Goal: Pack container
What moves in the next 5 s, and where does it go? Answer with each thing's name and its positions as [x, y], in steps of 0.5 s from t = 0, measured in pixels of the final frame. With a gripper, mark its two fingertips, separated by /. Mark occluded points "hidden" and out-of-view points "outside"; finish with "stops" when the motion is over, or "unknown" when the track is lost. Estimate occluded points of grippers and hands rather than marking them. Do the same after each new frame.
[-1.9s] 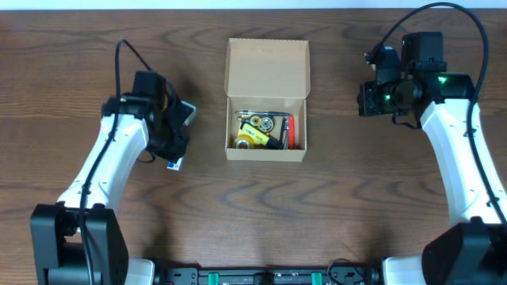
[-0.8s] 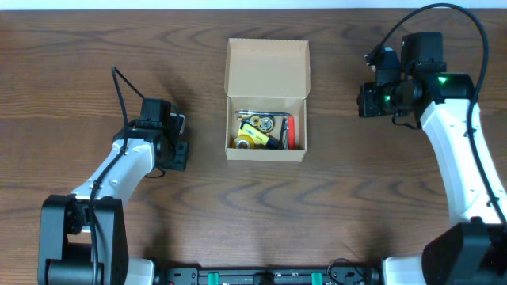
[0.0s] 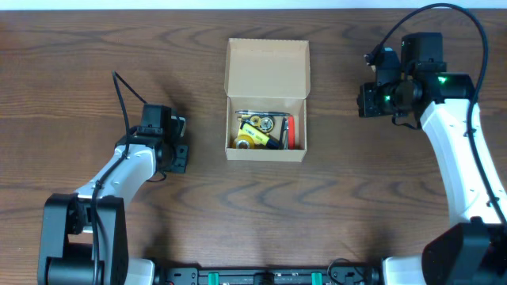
robot's left gripper: [166, 157]/[182, 160] [164, 155]/[181, 158] [165, 155]/[181, 158] [170, 152]/[178, 154] [170, 115]/[177, 116] [254, 103]/[258, 110] [268, 133]/[269, 141] [255, 128]/[256, 136] [248, 122]/[253, 147] [254, 86]/[254, 87] [161, 53]/[162, 54]
robot's right gripper: [359, 101]/[359, 101] [359, 100]/[359, 100] [359, 100]/[359, 100] [359, 99]/[359, 99] [359, 98]/[359, 98] [359, 98]/[359, 98] [359, 98]/[359, 98] [359, 98]/[359, 98] [359, 98]/[359, 98] [360, 90]/[360, 90] [347, 77]/[347, 77]

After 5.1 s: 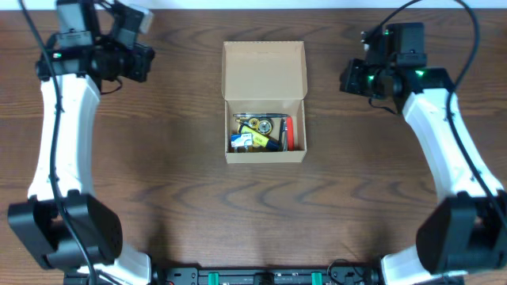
cardboard box with hinged lid: [265, 102] [265, 102] [265, 102] [262, 102] [263, 115] [265, 127] [265, 132] stops
robot's left gripper: [153, 53]/[154, 54] [168, 62]/[169, 62] [224, 70]/[225, 70] [236, 60]/[236, 60] [232, 57]/[232, 57] [225, 90]/[226, 90] [216, 108]/[217, 108] [226, 115]/[226, 115] [240, 139]/[241, 139] [234, 146]/[235, 147] [235, 146]/[235, 146]
robot's right gripper: [342, 77]/[342, 77] [322, 81]/[322, 81] [305, 70]/[305, 70] [292, 65]/[292, 65] [295, 55]/[295, 55] [283, 99]/[283, 99] [293, 125]/[293, 125] [292, 129]/[292, 129] [293, 128]/[293, 128] [306, 127]/[306, 127] [304, 158]/[304, 158]

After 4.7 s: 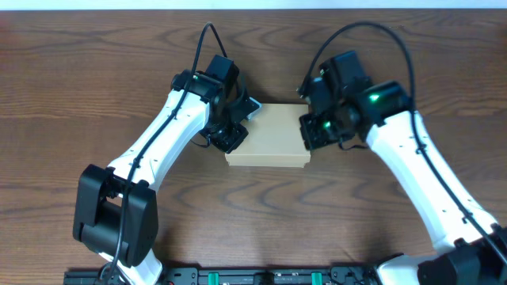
robot's left gripper: [234, 146]/[235, 146] [235, 145]/[236, 146] [235, 145]/[236, 146] [235, 145]/[236, 146] [234, 145]/[235, 145] [231, 139]/[231, 140] [211, 139]/[212, 140] [201, 207]/[201, 208] [184, 211]/[218, 236] [184, 212]/[218, 235] [143, 183]/[186, 195]
robot's right gripper: [304, 138]/[304, 138] [304, 164]/[304, 164] [304, 152]/[304, 152] [310, 154]/[310, 154] [308, 150]/[308, 150] [312, 148]/[312, 148] [337, 153]/[337, 153] [343, 211]/[343, 211] [327, 228]/[362, 221] stops

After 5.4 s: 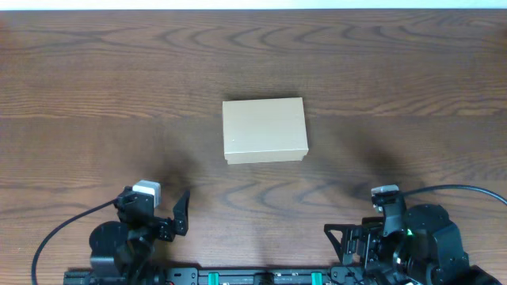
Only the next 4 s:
robot's left gripper: [148, 183]/[188, 192] [158, 177]/[194, 186] stops
robot's right gripper: [326, 228]/[361, 222] [326, 228]/[361, 222] [326, 228]/[361, 222] [326, 228]/[361, 222] [321, 202]/[358, 180] [315, 207]/[348, 190] stops

